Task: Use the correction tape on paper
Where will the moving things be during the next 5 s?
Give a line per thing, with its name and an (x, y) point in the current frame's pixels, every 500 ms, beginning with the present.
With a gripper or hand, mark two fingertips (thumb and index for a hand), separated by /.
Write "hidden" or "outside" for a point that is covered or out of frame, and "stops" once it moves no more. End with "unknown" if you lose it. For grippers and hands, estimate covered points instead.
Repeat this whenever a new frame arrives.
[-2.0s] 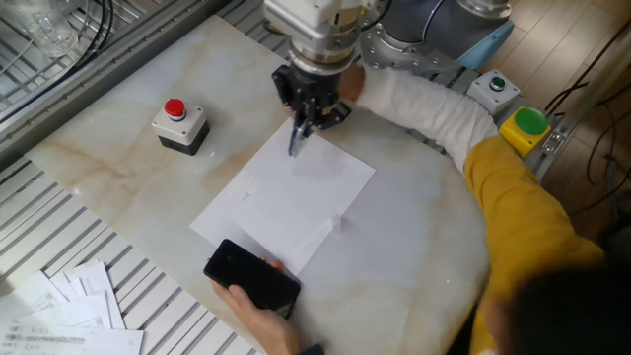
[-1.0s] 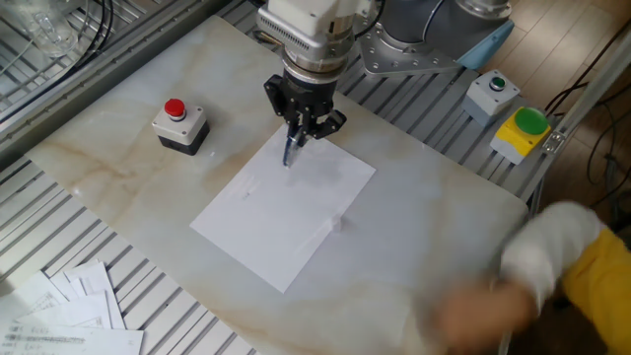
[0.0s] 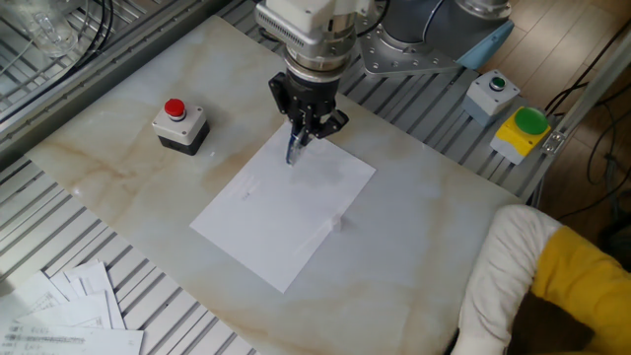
blue correction tape dispenser: (296, 147) (270, 160) (259, 166) (265, 162) (271, 159) (269, 157) (246, 176) (241, 184) stops
gripper: (303, 137)/(303, 136) (279, 146)/(279, 145) (260, 160)/(260, 160) (268, 154)/(267, 154) (278, 150)/(277, 150) (278, 147)/(278, 147) (255, 163)/(254, 162) (247, 177)/(247, 177) (246, 178)/(245, 178) (248, 177)/(248, 177) (251, 175)/(251, 175)

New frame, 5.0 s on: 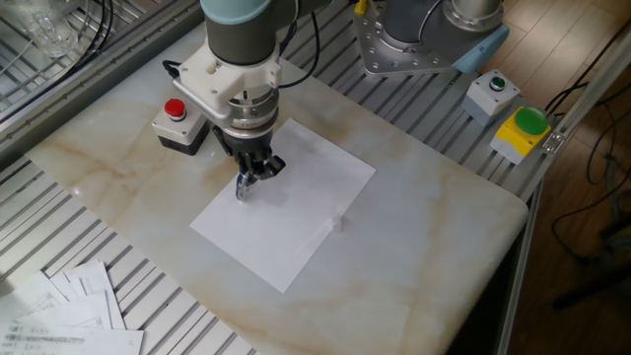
blue correction tape dispenser: (244, 184) (245, 183) (246, 181) (247, 180) (249, 178) (250, 177) (250, 176) (251, 174) (252, 172) (251, 174) (246, 179)
gripper: (251, 175)/(251, 175) (252, 173)/(252, 172) (253, 171)/(253, 170) (255, 169)/(254, 169) (256, 167)/(255, 167) (256, 166)/(256, 166) (257, 165)/(257, 165) (258, 163)/(258, 163) (258, 162)/(258, 161) (258, 160)/(258, 160) (254, 167)/(254, 167)

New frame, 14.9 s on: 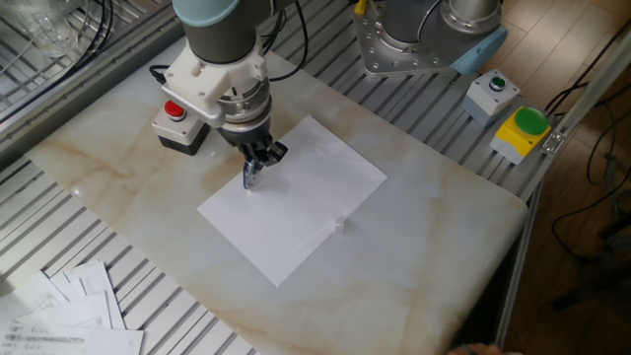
blue correction tape dispenser: (251, 174) (252, 173) (253, 172) (254, 171) (255, 170) (255, 170) (256, 170) (256, 170) (257, 167) (258, 165) (260, 162)
hand on the right: (456, 353)/(461, 347) (442, 350)/(440, 339) (437, 348)/(432, 337) stops
gripper: (256, 163)/(256, 162) (257, 162)/(257, 162) (259, 161)/(258, 160) (260, 159)/(260, 159) (261, 158)/(260, 157) (262, 157)/(261, 156) (264, 156)/(263, 155) (265, 154)/(264, 154) stops

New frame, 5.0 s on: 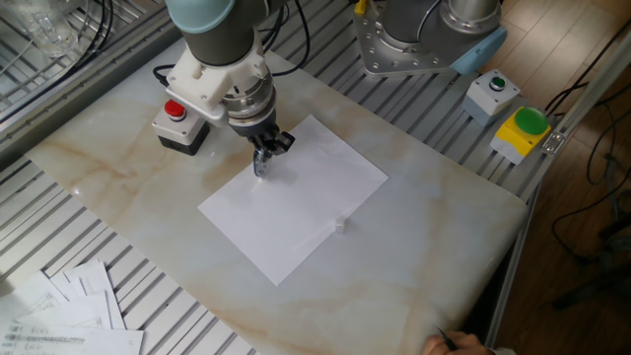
blue correction tape dispenser: (260, 162) (261, 161) (253, 173) (246, 176) (250, 174) (252, 172) (253, 171) (254, 170) (256, 166) (254, 168) (252, 188)
gripper: (267, 151)/(266, 150) (267, 150)/(266, 150) (260, 160)/(259, 159) (252, 164)/(252, 164) (255, 162)/(254, 162) (258, 161)/(257, 160) (259, 157)/(259, 157) (261, 155)/(261, 155) (263, 152)/(262, 151) (260, 155)/(260, 154) (261, 176)/(251, 170)

